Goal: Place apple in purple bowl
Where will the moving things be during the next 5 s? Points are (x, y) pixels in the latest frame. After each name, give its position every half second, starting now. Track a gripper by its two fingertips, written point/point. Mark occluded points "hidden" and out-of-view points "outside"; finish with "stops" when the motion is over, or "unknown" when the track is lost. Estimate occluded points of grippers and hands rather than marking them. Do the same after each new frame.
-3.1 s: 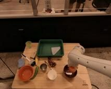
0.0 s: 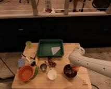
red-yellow apple: (76, 68) (76, 67) (75, 67) (74, 68) (69, 72) (69, 71) (71, 71) (72, 72) (71, 72) stops
robot's right gripper: (75, 67)/(74, 67) (76, 67)/(74, 67) (78, 67)/(70, 67) (80, 67)/(68, 68) stops

